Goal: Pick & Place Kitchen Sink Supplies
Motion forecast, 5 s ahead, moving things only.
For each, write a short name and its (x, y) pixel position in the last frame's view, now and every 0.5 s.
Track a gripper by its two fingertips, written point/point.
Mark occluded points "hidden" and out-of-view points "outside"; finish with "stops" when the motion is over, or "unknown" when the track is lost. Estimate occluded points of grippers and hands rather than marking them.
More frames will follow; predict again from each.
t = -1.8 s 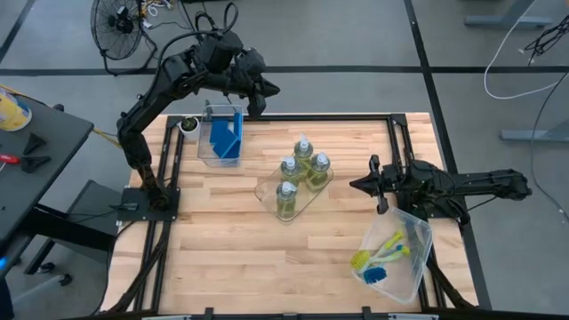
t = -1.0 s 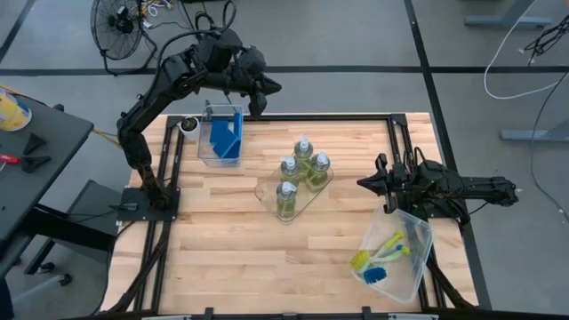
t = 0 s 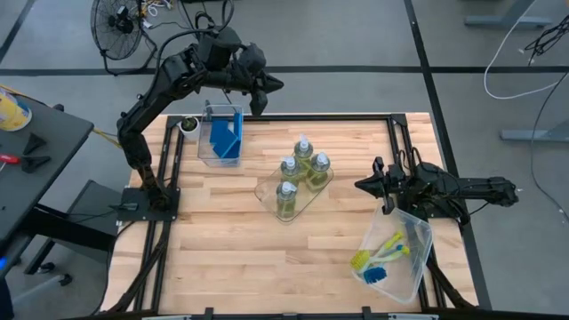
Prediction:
robot's left gripper: (282, 84)/(283, 85) (283, 86)/(283, 87) (285, 83)/(285, 84) (288, 75)/(288, 76) (300, 88)/(301, 89) (308, 106)/(308, 109) (296, 106)/(296, 109) (271, 132)/(271, 135) (248, 151)/(248, 155) (227, 174)/(227, 177) (217, 174)/(217, 177)

